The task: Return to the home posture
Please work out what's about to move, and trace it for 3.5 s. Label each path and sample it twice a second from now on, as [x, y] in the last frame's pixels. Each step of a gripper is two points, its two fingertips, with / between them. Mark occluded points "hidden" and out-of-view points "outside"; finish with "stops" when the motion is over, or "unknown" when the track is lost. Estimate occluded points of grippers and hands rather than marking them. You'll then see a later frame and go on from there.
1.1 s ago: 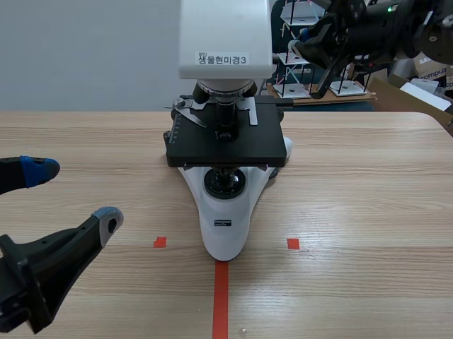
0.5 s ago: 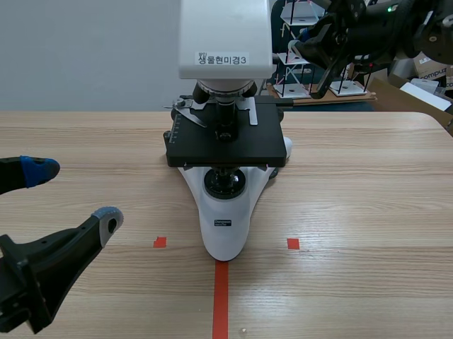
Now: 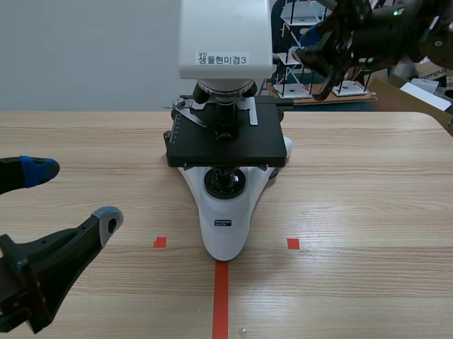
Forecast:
robot's right gripper: [302, 50]/[312, 37] [350, 74]/[403, 35] [404, 145]/outside [386, 193]/outside stops

